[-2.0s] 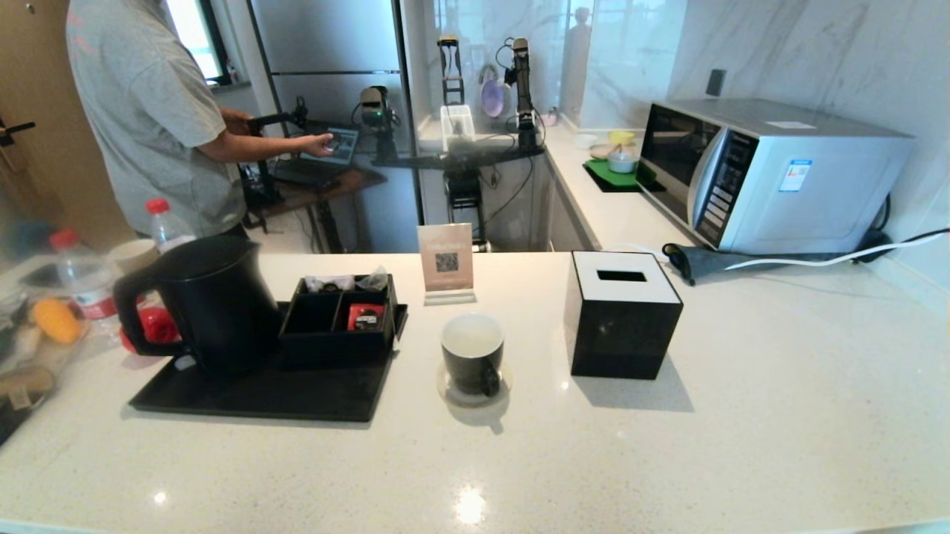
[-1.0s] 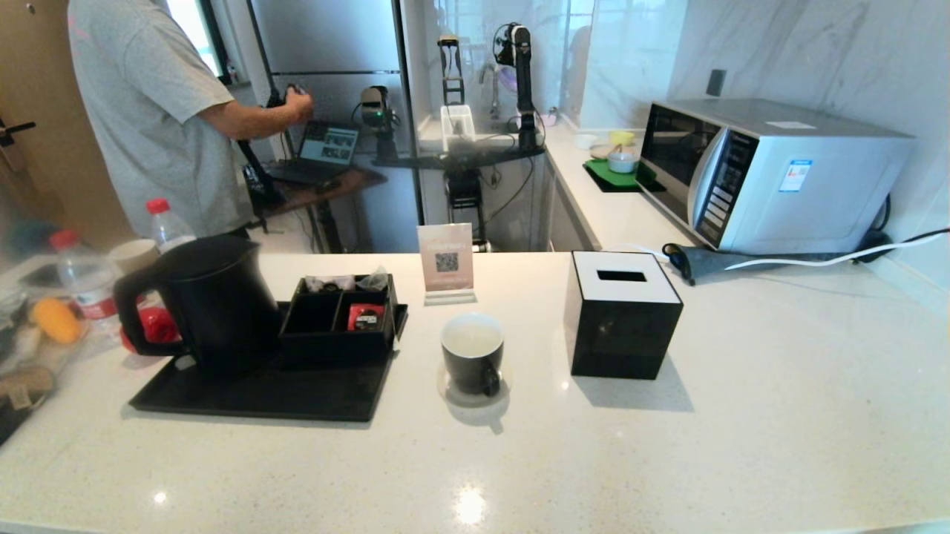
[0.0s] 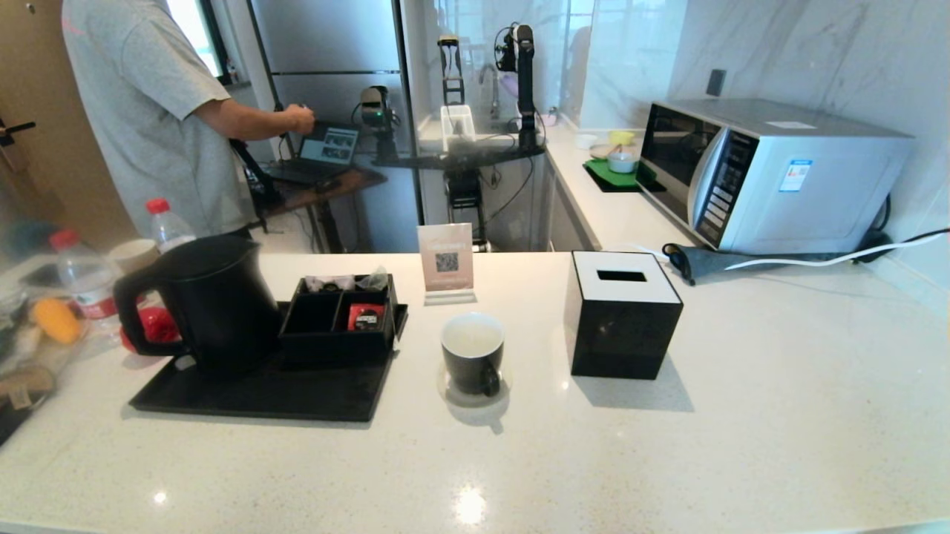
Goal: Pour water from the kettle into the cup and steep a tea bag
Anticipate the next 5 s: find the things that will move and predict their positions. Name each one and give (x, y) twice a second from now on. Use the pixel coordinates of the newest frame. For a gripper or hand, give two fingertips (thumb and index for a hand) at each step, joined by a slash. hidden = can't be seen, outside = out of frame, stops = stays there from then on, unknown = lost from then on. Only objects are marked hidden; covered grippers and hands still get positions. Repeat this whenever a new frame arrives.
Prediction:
person's right hand: (300, 107)/(313, 114) (294, 92)/(307, 99) (289, 85)/(302, 91) (286, 83)/(299, 89) (300, 105)/(313, 113) (297, 103)/(310, 108) (294, 105)/(307, 111) (301, 119)/(312, 125) (307, 132)/(316, 138) (309, 135)/(320, 144) (315, 138)/(328, 139)
robot's left gripper: outside outside outside outside (49, 416)/(52, 415) (68, 398)/(105, 389) (53, 388)/(134, 370) (51, 361)/(141, 341) (64, 354)/(153, 333) (78, 353)/(165, 334) (85, 332)/(169, 314)

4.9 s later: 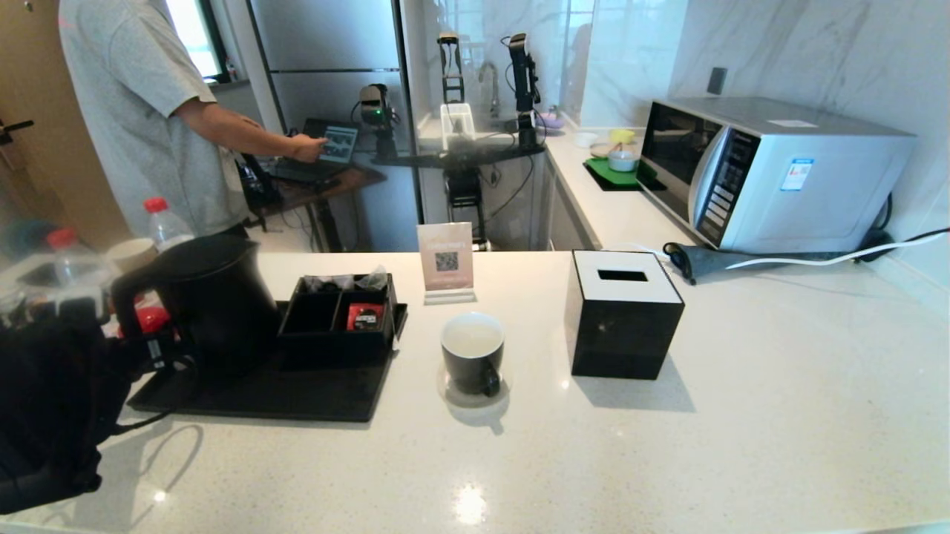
black electric kettle: (209, 303) (215, 301) (215, 300) (215, 300) (219, 299) (221, 298) (219, 298) (213, 297) (208, 296) (200, 297) (187, 302)
person's right hand: (315, 138)/(328, 139) (317, 138)/(331, 138) (318, 138)/(330, 137) (319, 138)/(330, 137) (317, 131)/(327, 127) (319, 115)/(328, 116) (323, 103)/(333, 109) (332, 103)/(342, 108) (338, 105)/(350, 110) (337, 102)/(349, 107) (330, 92)/(344, 98)
robot's left gripper: (83, 335)/(168, 317) (88, 317)/(170, 300) (80, 305)/(163, 288) (82, 297)/(163, 280) (88, 286)/(167, 271) (87, 278)/(166, 263) (89, 275)/(164, 261) (112, 271)/(143, 266) (111, 270)/(142, 264) (103, 265)/(134, 259) (83, 264)/(116, 256)

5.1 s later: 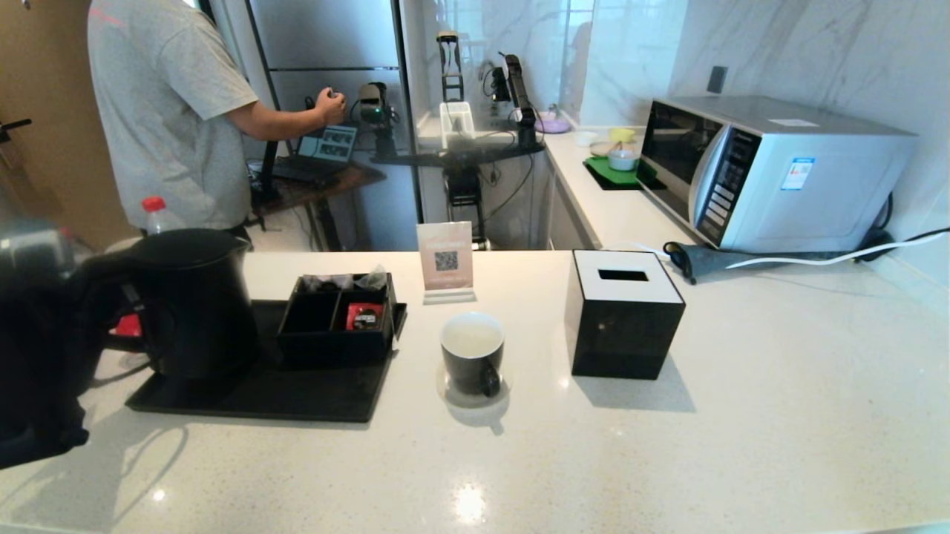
black electric kettle: (186, 303) (169, 293) (151, 282) (157, 283) (209, 282) (254, 293) (296, 306) (321, 319) (329, 327) (334, 325) (339, 324)
person's right hand: (330, 90)/(343, 96) (327, 95)/(342, 101) (321, 108)/(332, 115) (290, 117)/(305, 125) (272, 126)/(287, 135) (256, 132)/(274, 142) (267, 136)/(280, 145) (269, 138)/(278, 148) (264, 139)/(273, 146) (224, 98)/(233, 98) (154, 22)/(165, 13)
person's left hand: outside outside (252, 114)/(261, 122) outside outside (197, 166)/(208, 171) outside outside outside outside outside
robot's left gripper: (79, 263)/(112, 255) (49, 252)/(86, 243) (21, 238)/(61, 229) (22, 236)/(64, 227) (83, 220)/(123, 213) (141, 215)/(179, 213) (203, 215)/(239, 218) (239, 223)/(274, 228) (252, 231)/(285, 238) (262, 230)/(294, 237) (274, 236)/(306, 244)

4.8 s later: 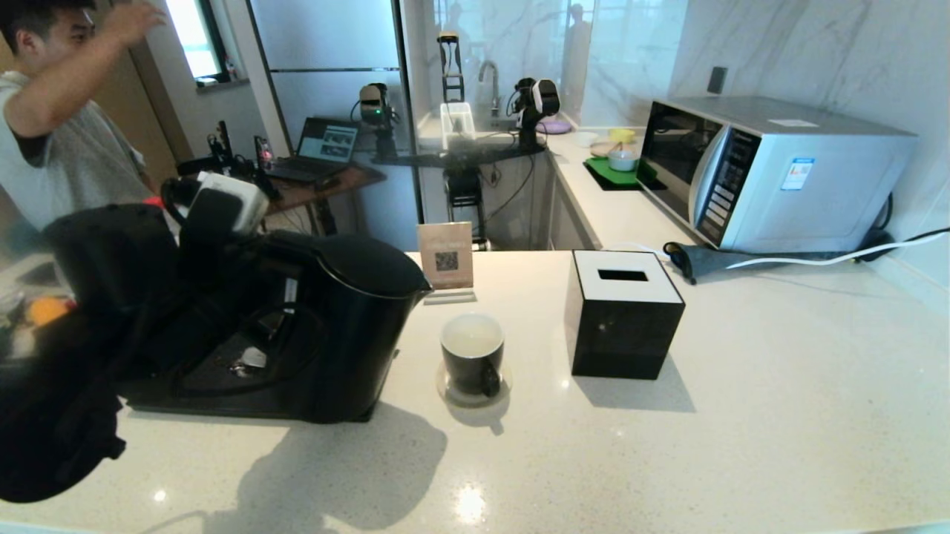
black electric kettle: (335, 322) (345, 326) (351, 327) (357, 329) (364, 331) (370, 333) (374, 336) (374, 336) (371, 336) (368, 335) (362, 335)
person's right hand: (154, 22)/(165, 13) outside outside outside outside outside outside outside outside (203, 150)/(208, 141) (222, 167)/(233, 161)
robot's left gripper: (268, 229)/(301, 237) (280, 234)/(313, 243) (292, 232)/(324, 241) (302, 239)/(332, 249) (314, 240)/(343, 250) (322, 248)/(350, 259) (324, 257)/(350, 268) (322, 251)/(348, 263) stops

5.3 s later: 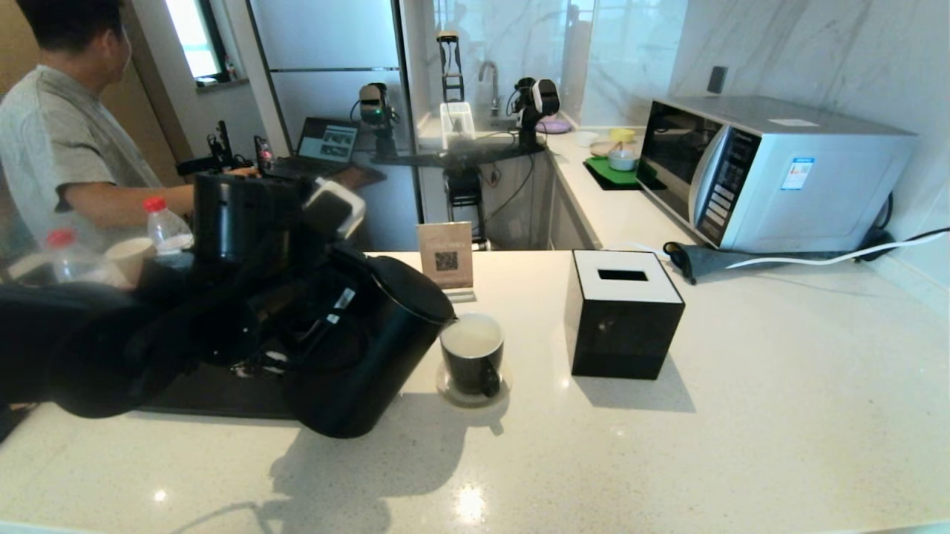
black electric kettle: (359, 335) (358, 332) (358, 332) (358, 334) (359, 335) (363, 337) (366, 338) (366, 338) (357, 338) (338, 342) (314, 338)
person's right hand: (237, 181)/(252, 177) (210, 113)/(216, 104) (193, 123)/(200, 123) (180, 143)/(182, 155) (168, 122)/(166, 137) (189, 121)/(186, 135) (178, 128)/(174, 141) (180, 133)/(176, 146) (185, 139)/(181, 152) (128, 151)/(123, 164) (79, 160)/(73, 174)
person's left hand: outside outside outside outside outside outside outside outside outside (180, 125)/(182, 136) (153, 139)/(157, 151)
robot's left gripper: (315, 244)/(341, 259) (315, 241)/(341, 255) (316, 240)/(341, 255) (316, 241)/(341, 256) (318, 242)/(343, 257) (321, 245)/(346, 260) (325, 248)/(349, 262) (320, 243)/(346, 256) (302, 242)/(331, 254) (272, 247)/(304, 256) (230, 243)/(266, 249)

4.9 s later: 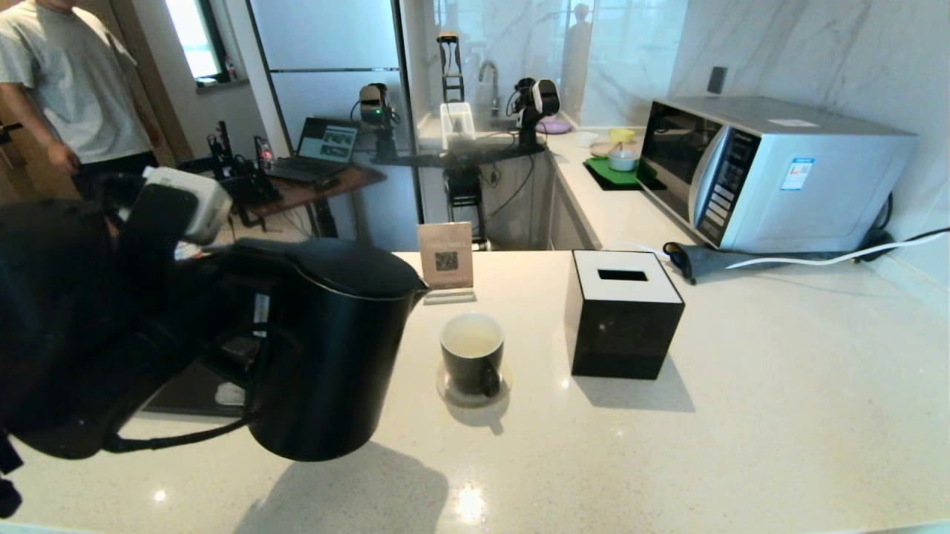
black electric kettle: (319, 343) (278, 311) (202, 280) (147, 279) (136, 260) (153, 274) (177, 295) (194, 303) (201, 303) stops
person's right hand: (79, 160)/(73, 174) outside outside (18, 203)/(12, 212) outside (15, 228)/(9, 240) (23, 241)/(14, 255) (24, 259)/(12, 272) outside outside outside
person's left hand: (157, 138)/(160, 150) (133, 147)/(138, 158) (172, 166)/(180, 178) (208, 174)/(213, 186) (211, 177)/(216, 195) (216, 183)/(224, 206) (214, 184)/(225, 208) (214, 184)/(226, 208) (137, 171)/(145, 188) (65, 164)/(68, 178) (47, 174)/(49, 190)
robot's left gripper: (237, 243)/(272, 250) (167, 220)/(206, 220) (62, 213)/(105, 206) outside/(32, 220) outside/(13, 202) (13, 236)/(49, 225) (57, 263)/(89, 252) (91, 277)/(120, 268) (100, 284)/(127, 275) (106, 290)/(132, 282) (112, 292)/(137, 284)

